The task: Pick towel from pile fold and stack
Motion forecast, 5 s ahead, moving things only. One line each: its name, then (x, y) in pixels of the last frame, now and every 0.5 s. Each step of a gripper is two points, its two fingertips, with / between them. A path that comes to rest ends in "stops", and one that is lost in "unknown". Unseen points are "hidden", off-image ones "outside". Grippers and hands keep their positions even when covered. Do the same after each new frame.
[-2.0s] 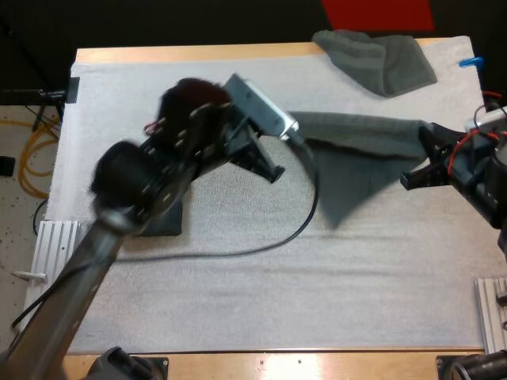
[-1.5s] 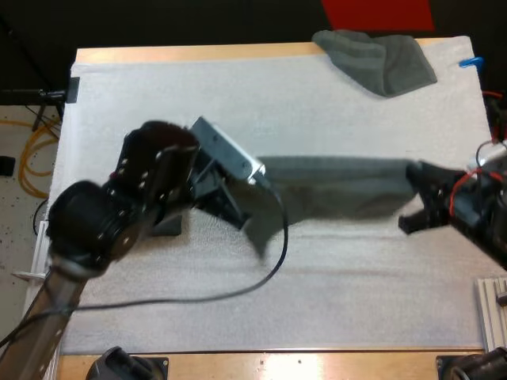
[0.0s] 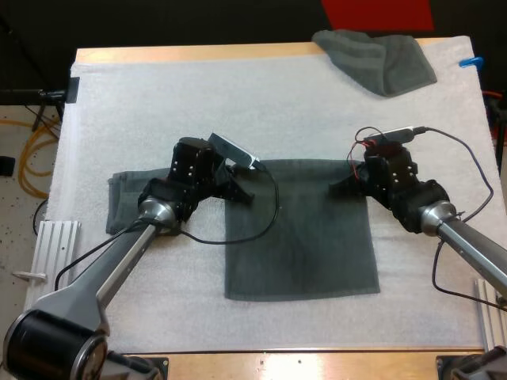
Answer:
dark green towel: (300, 230) (302, 223) stops
robot's left gripper: (239, 164)/(240, 165) (233, 143)/(249, 148) (204, 95)/(243, 108) (172, 166)/(214, 177) (178, 241)/(214, 247) (184, 244)/(218, 250) (185, 243)/(219, 249) (210, 250)/(240, 253) (236, 266)/(262, 258) (232, 268)/(259, 259) (248, 276)/(272, 273)
robot's right gripper: (363, 164)/(365, 163) (369, 141)/(382, 135) (395, 85)/(434, 73) (422, 168)/(463, 157) (403, 271)/(436, 265) (374, 274)/(401, 275) (366, 271)/(382, 272) (376, 270)/(377, 270) stops

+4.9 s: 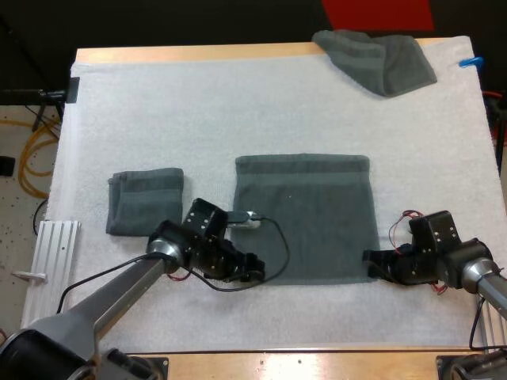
dark green towel: (303, 220) (306, 224) (306, 217) (305, 206) (305, 202) (305, 200) (305, 199) (305, 199) (305, 199) (312, 200) (322, 203)
robot's left gripper: (244, 275)/(271, 272) (259, 273)/(259, 273) (259, 255)/(260, 255) (252, 211)/(253, 211) (256, 201)/(256, 201) (253, 187)/(264, 180) (235, 135)/(258, 137) (206, 177)/(240, 183) (208, 192)/(241, 197) stops
robot's right gripper: (377, 270)/(377, 270) (378, 270)/(379, 270) (380, 250)/(381, 250) (371, 212)/(372, 212) (381, 201)/(382, 201) (371, 180)/(394, 187) (367, 146)/(400, 145) (390, 169)/(428, 162) (371, 193)/(397, 193) (355, 204)/(369, 204) (390, 210)/(391, 210)

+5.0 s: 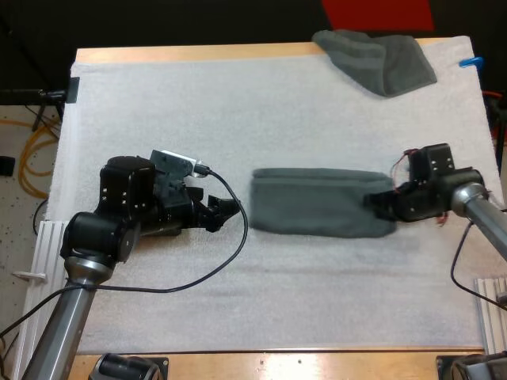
dark green towel: (322, 203) (383, 199) (356, 206) (353, 207) (349, 207) (349, 207) (349, 207) (349, 207) (349, 207) (353, 207) (318, 191)
robot's left gripper: (208, 193)/(241, 197) (209, 193)/(241, 197) (215, 196)/(245, 201) (217, 197)/(246, 203) (225, 199)/(255, 202) (279, 206)/(311, 200) (291, 219)/(323, 205) (309, 223)/(342, 207) (326, 221)/(358, 203) (342, 217)/(344, 216) (318, 191)/(319, 191)
robot's right gripper: (390, 210)/(391, 210) (445, 187)/(446, 187) (364, 196)/(364, 196) (336, 206)/(348, 203) (323, 199)/(362, 183) (344, 191)/(387, 164) (361, 222)/(406, 194) (376, 237)/(424, 213) (387, 242)/(438, 219) stops

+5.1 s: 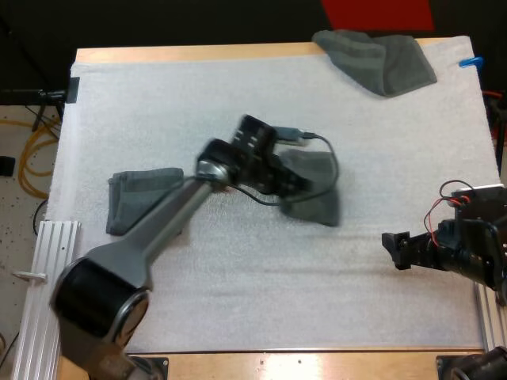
dark green towel: (309, 187) (174, 177) (151, 178) (158, 182) stops
robot's left gripper: (298, 182)/(299, 182) (173, 165)/(174, 165) (127, 170)/(138, 170) (74, 162)/(132, 167) (81, 150)/(143, 147) (75, 181)/(140, 177) (88, 203)/(153, 206) (74, 256)/(143, 262) (86, 310)/(150, 313) (81, 279)/(146, 280) (88, 273)/(151, 274)
robot's right gripper: (387, 243)/(438, 218) (387, 242)/(438, 218) (387, 242)/(438, 218) (382, 235)/(433, 210) (362, 214)/(408, 183) (412, 172)/(468, 155) (462, 222)/outside (468, 265)/outside (461, 275)/outside (460, 269)/outside (454, 270)/outside

